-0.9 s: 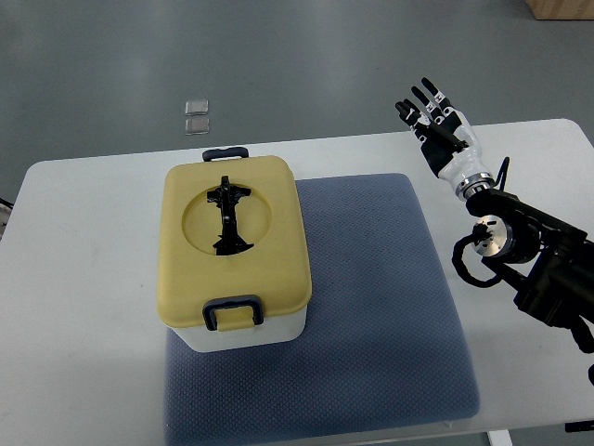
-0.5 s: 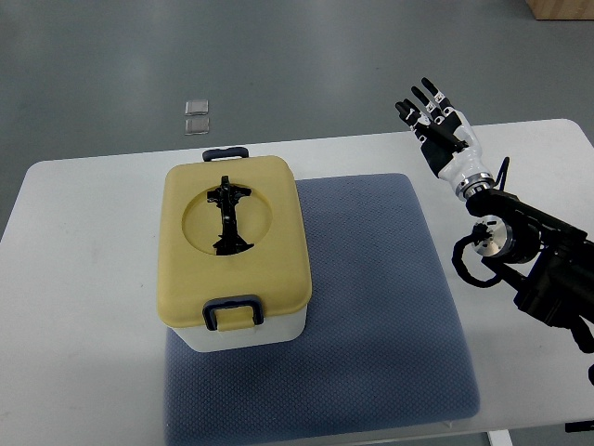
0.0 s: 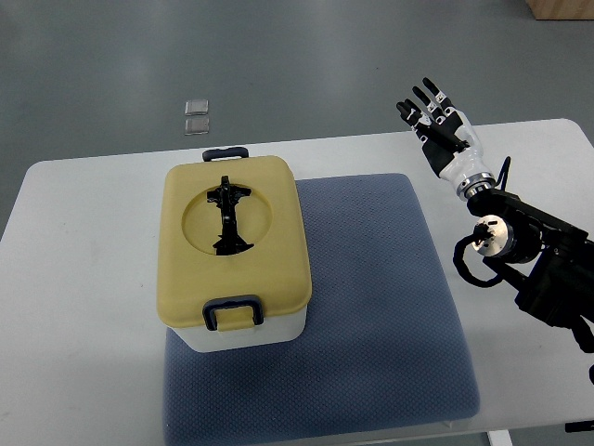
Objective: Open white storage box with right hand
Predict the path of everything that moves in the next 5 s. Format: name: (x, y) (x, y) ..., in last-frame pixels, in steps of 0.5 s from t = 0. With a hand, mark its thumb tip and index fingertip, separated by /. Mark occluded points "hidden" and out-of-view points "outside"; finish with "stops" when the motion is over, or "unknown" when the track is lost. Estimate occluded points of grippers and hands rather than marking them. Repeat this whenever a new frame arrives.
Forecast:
yellow box lid with black handle: (233, 238) (233, 238) (233, 238) (233, 238) (233, 238) (233, 238) (233, 238) (233, 238) (232, 240) (228, 208) (296, 134)
white and black robot hand: (418, 127)/(400, 105) (410, 109)/(389, 89) (309, 77)/(291, 8) (254, 172)/(174, 135) (236, 220)/(152, 207) (237, 223)/(178, 225) (237, 221)/(194, 225) (240, 215)/(204, 223) (237, 211)/(208, 223) (234, 173)/(204, 184) (312, 94)/(282, 96)

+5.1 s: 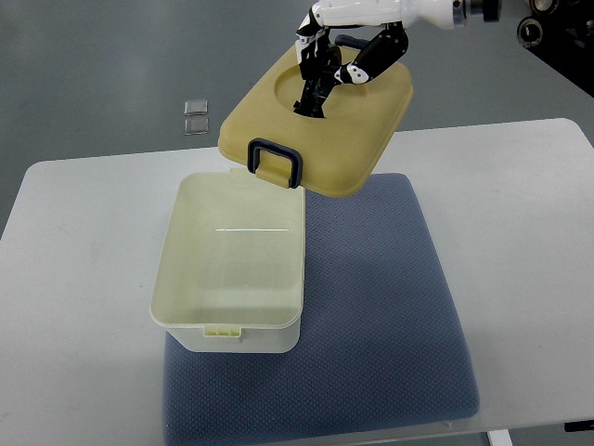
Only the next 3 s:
yellow box lid with black handle: (318, 118) (390, 155) (394, 188) (386, 211) (377, 233) stops
white and black robot hand: (336, 77)/(307, 77) (409, 126)/(385, 120) (414, 163)/(391, 156) (398, 192)/(361, 160) (383, 221)/(331, 163) (406, 179)/(366, 139) (429, 136)/(400, 114)

